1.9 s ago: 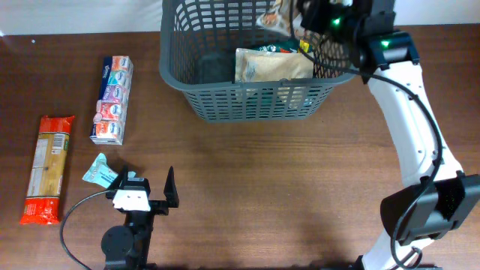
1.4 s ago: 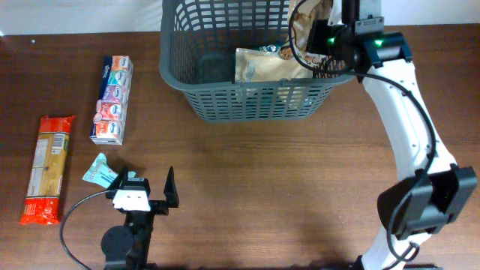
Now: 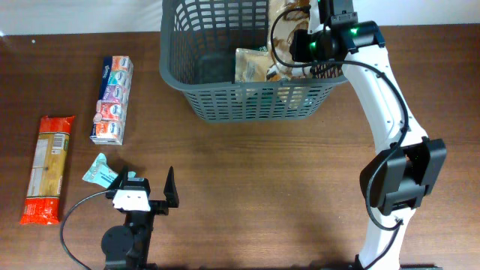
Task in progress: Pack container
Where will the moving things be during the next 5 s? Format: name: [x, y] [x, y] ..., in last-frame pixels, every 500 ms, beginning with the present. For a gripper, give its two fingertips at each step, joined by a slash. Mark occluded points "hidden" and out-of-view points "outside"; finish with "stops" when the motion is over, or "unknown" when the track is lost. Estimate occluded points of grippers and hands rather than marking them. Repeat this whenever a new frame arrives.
brown and cream snack bag: [289, 39] [281, 43] [272, 48] [265, 51] stops
robot's left gripper: [130, 167]/[170, 168] [130, 167]/[170, 168] [130, 167]/[170, 168] [130, 167]/[170, 168] [130, 167]/[170, 168] [127, 167]/[167, 167] [124, 160]/[166, 162] [86, 101]/[145, 113] [79, 65]/[130, 75] [79, 73]/[123, 83] [59, 85]/[102, 88]
robot's right gripper: [291, 49]/[300, 49] [283, 38]/[318, 38] outside [476, 28]/outside outside outside stops

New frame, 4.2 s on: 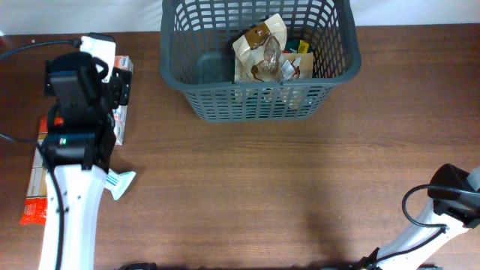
multicolour tissue multipack: [112, 100] [112, 100] [112, 100] [112, 100] [112, 100] [112, 100] [112, 100] [112, 99] [112, 99] [109, 94] [102, 57]
robot's left gripper: [61, 64]/[112, 72] [80, 81]/[121, 89] [64, 94]/[106, 96] [71, 87]/[109, 88] [79, 88]/[115, 88] [88, 85]/[123, 86] [93, 94]/[127, 94] [102, 110]/[133, 110] [99, 115]/[131, 116] [110, 111]/[115, 111] [90, 69]/[97, 68]

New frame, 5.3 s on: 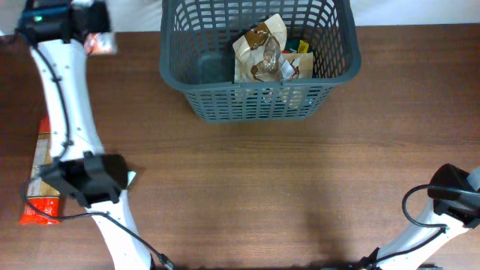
multicolour tissue multipack: [98, 12] [178, 5] [223, 20] [235, 36] [237, 50] [236, 58] stops
robot's left gripper: [98, 11]/[106, 10] outside [223, 17]/[230, 21] [224, 49]/[231, 53] [218, 51]/[236, 62] [216, 39]/[238, 53] outside outside/[62, 29] outside/[1, 81] [9, 145]/[53, 133] outside/[43, 129]

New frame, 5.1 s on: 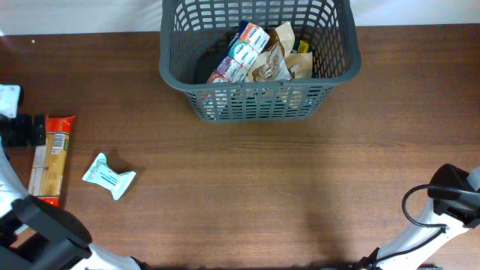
red-ended spaghetti packet: [48, 170] [48, 170] [48, 170] [48, 170] [48, 170] [48, 170] [48, 169] [46, 164] [76, 105] [143, 2] [253, 15]
robot's left gripper: outside/[44, 134] [6, 162]/[47, 153] [30, 171]/[65, 162] [34, 171]/[68, 164] [34, 174]/[68, 168] [31, 176]/[66, 170] [38, 178]/[67, 174] [45, 173]/[48, 172] [73, 96]/[76, 96] outside [255, 17]/[257, 20]

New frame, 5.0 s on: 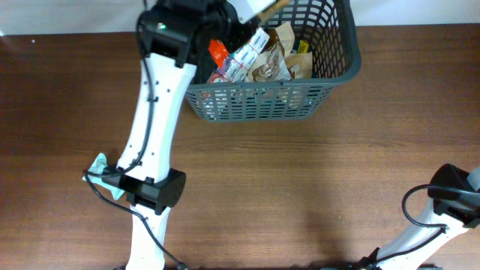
red-ended spaghetti packet: [253, 15] [249, 38] [233, 46] stops
robot's left gripper: [255, 17]/[257, 20] [233, 41]/[235, 44] [212, 36]/[234, 61] outside [106, 3]/[157, 31] [64, 24]/[119, 36] [51, 82]/[110, 90] [63, 144]/[111, 137] [74, 184]/[108, 158] [82, 181]/[108, 150] [102, 199]/[123, 169]

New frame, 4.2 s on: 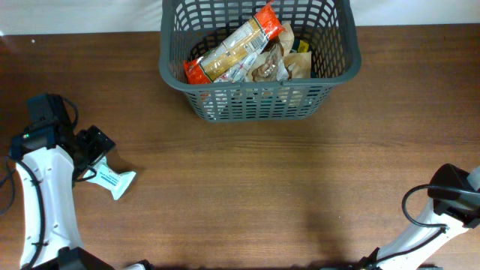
small mint-green wipes packet: [109, 176] [109, 176] [109, 176] [109, 176] [109, 176] [109, 173] [109, 167] [98, 48] hidden [215, 16] [214, 23]
robot's left gripper: [76, 178]/[105, 149] [96, 195]/[118, 164] [100, 198]/[121, 168] [100, 199]/[121, 169] [106, 196]/[128, 168] [113, 187]/[122, 175] [117, 171]/[117, 170] [104, 53]/[105, 52] outside [216, 7]/[218, 7] [218, 29]/[220, 29]

